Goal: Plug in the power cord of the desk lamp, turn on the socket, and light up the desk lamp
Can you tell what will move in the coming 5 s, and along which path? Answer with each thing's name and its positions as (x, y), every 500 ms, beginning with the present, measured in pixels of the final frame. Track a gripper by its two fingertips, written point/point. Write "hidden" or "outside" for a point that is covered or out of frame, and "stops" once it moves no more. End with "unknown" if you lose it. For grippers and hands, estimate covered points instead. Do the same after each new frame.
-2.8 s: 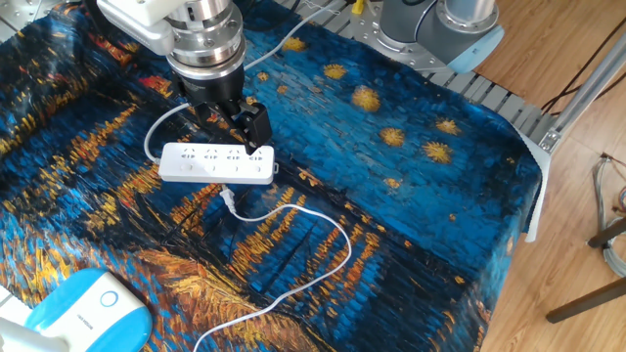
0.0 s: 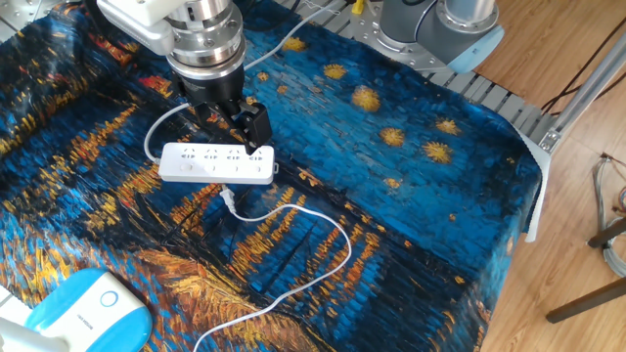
gripper: (252, 146)/(209, 118) (252, 146)/(209, 118) (252, 146)/(209, 118) (241, 130)/(240, 130) (253, 119)/(252, 119) (261, 128)/(261, 128) (262, 139)/(261, 139) (241, 149)/(240, 149) (230, 155)/(229, 154) (230, 159)/(229, 159) (246, 156)/(246, 155)

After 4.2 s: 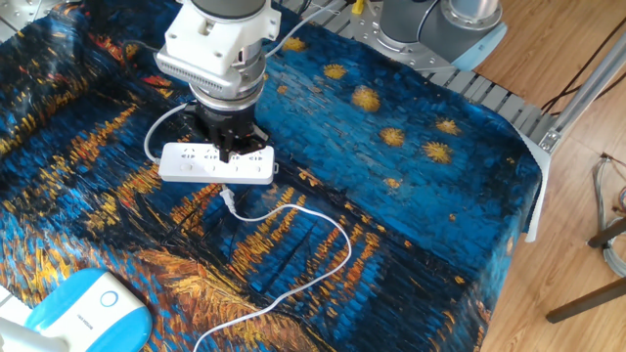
gripper: (228, 156)/(227, 155) (233, 159)/(232, 159) (253, 153)/(252, 153) (235, 167)/(235, 167) (240, 183)/(217, 181) (241, 194)/(216, 193) (232, 215)/(208, 216) (236, 208)/(213, 211) (239, 201)/(216, 205) stops

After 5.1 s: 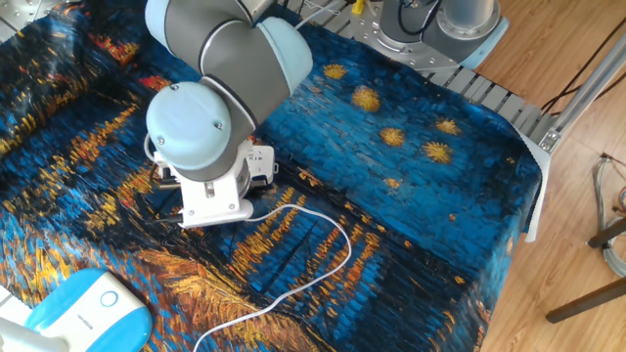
gripper: (244, 200)/(221, 203) (237, 190)/(214, 194) (231, 171)/(205, 176) (229, 187)/(203, 193) (236, 194)/(212, 200) (239, 198)/(216, 204) (240, 199)/(219, 206) (242, 200)/(221, 206) stops

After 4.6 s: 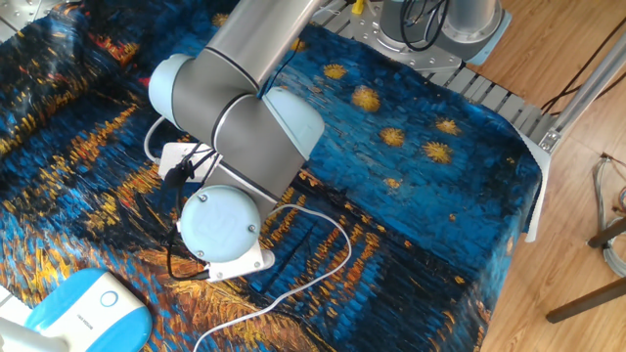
gripper: (245, 199)/(226, 204) (246, 200)/(224, 206) (245, 200)/(223, 206) (253, 195)/(228, 201) (249, 196)/(225, 202) (247, 200)/(226, 205) (247, 200)/(228, 205) (248, 197)/(230, 202) (245, 195)/(230, 199) (243, 192)/(230, 195) (242, 188)/(229, 191)

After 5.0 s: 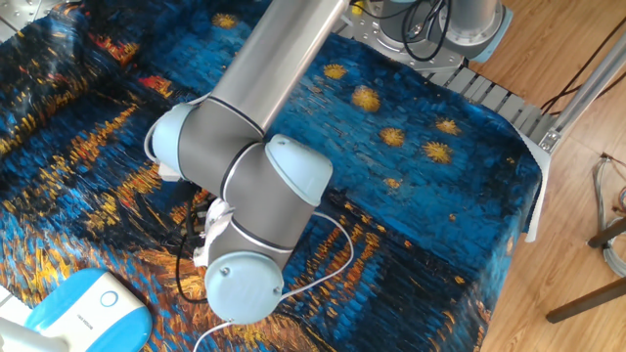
white lamp power plug: hidden hidden hidden hidden hidden (217, 208) (203, 204) (177, 186) (170, 180) stops
gripper: (242, 188)/(229, 190) (235, 187)/(235, 187) (240, 204)/(239, 204) (232, 197)/(231, 197) (228, 195)/(227, 195) (224, 204)/(224, 204) (212, 206)/(211, 206) (187, 189)/(186, 189) (179, 181)/(178, 181) (175, 177)/(174, 176) (171, 179)/(171, 178)

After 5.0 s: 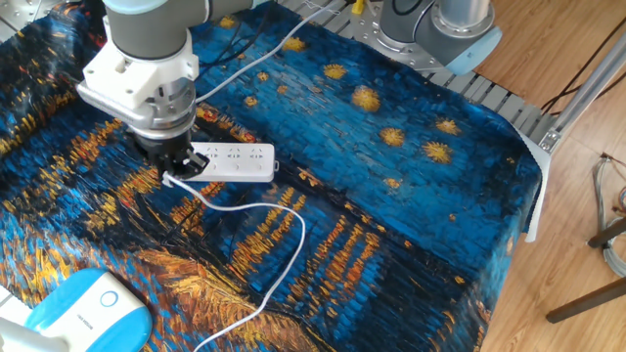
white lamp power plug: (167, 179) (172, 171) (177, 164) (183, 157) (189, 152) (186, 146) (182, 145) (178, 146) (176, 147) stops
gripper: (171, 178)/(171, 177) (181, 162)/(181, 161) (179, 161)/(179, 161) (194, 165)/(194, 164) (198, 158)/(197, 157) (195, 148)/(195, 148) (191, 148)/(191, 147) (187, 147)/(186, 147) (185, 149)/(184, 148) (182, 150)/(182, 149) (179, 151)/(179, 150)

